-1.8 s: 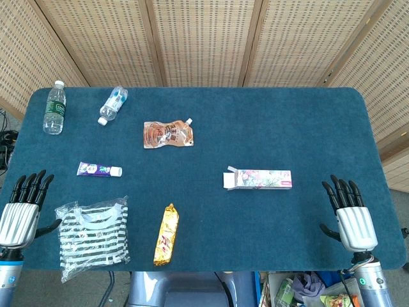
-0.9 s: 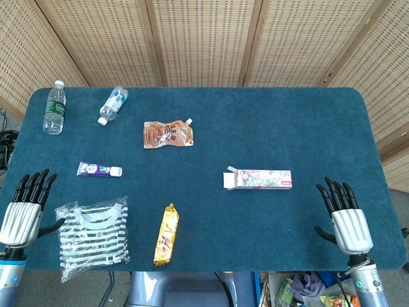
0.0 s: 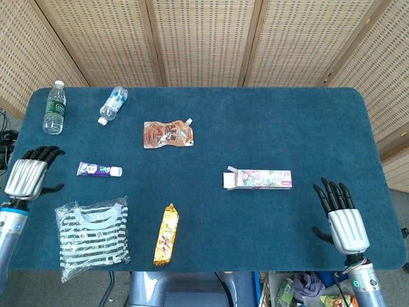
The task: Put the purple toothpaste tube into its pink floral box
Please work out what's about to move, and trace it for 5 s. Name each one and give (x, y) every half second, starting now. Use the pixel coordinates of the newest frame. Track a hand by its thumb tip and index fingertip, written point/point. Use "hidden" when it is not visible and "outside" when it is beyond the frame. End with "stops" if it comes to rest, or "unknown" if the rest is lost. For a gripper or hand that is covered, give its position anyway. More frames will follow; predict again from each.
purple toothpaste tube: (100, 170) (100, 170) (100, 170) (100, 170) (100, 170) (105, 170) (107, 164) (93, 157) (87, 155) (89, 157) (90, 159)
left robot hand: (64, 185)/(65, 153) (68, 176)/(68, 154) (77, 178)/(79, 157) (82, 177)/(86, 158) (90, 179)/(94, 161) (98, 177)/(102, 163) (100, 168)/(104, 152) (86, 161)/(91, 141) (79, 159)/(84, 141) (81, 161)/(86, 142) (83, 162)/(88, 143)
right robot hand: (312, 228)/(313, 185) (312, 228)/(313, 185) (313, 227)/(314, 185) (312, 227)/(314, 185) (312, 227)/(315, 184) (312, 226)/(315, 184) (309, 227)/(311, 185) (292, 222)/(288, 180) (263, 207)/(252, 166) (265, 199)/(253, 159) (265, 194)/(256, 161)

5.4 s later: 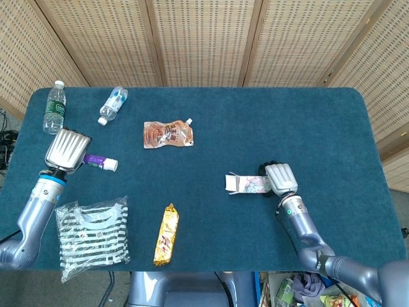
purple toothpaste tube: (91, 160) (96, 161) (112, 165) (126, 169) (144, 173) (145, 173) (155, 177) (160, 177) (169, 180) (178, 176) (183, 172)
pink floral box: (258, 184) (250, 185) (233, 183) (221, 188) (215, 192) (212, 189) (212, 189) (211, 190) (208, 192) (207, 191) (208, 189)
left robot hand: (84, 162)/(89, 143) (88, 163)/(94, 144) (105, 167)/(112, 147) (122, 171)/(126, 148) (142, 177)/(131, 136) (143, 178)/(133, 137) (151, 180)/(135, 153) (156, 180)/(138, 156) (164, 183)/(147, 159) (174, 181)/(158, 156) (181, 181)/(180, 139)
right robot hand: (263, 194)/(259, 171) (255, 196)/(254, 173) (239, 196)/(239, 171) (228, 201)/(227, 175) (222, 204)/(221, 178) (219, 202)/(218, 176) (219, 202)/(218, 176) (217, 202)/(217, 177) (214, 205)/(212, 179) (209, 205)/(210, 179) (206, 202)/(210, 174)

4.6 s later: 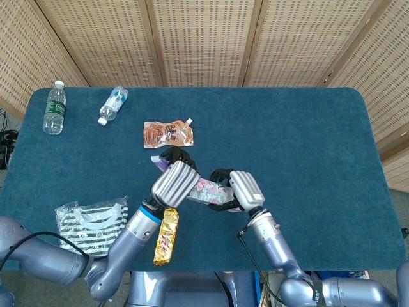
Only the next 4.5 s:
purple toothpaste tube: (180, 175) (184, 171) (180, 166) (185, 168) hidden hidden hidden hidden hidden hidden
pink floral box: (207, 191) (208, 188) (209, 183) (210, 180) (212, 179) (227, 180) (258, 186) (283, 195) (290, 203) (289, 205)
left robot hand: (176, 180)/(160, 155) (182, 181)/(185, 134) (182, 176)/(194, 122) (182, 174)/(200, 118) (181, 172)/(198, 113) (153, 176)/(179, 122) (122, 184)/(145, 141) (110, 193)/(124, 154) (105, 201)/(116, 161) (93, 212)/(98, 171)
right robot hand: (208, 205)/(210, 179) (205, 201)/(210, 173) (209, 197)/(215, 171) (211, 195)/(218, 169) (212, 195)/(220, 168) (229, 195)/(235, 170) (263, 200)/(266, 176) (290, 208)/(291, 185) (295, 217)/(296, 184) (300, 221)/(299, 180)

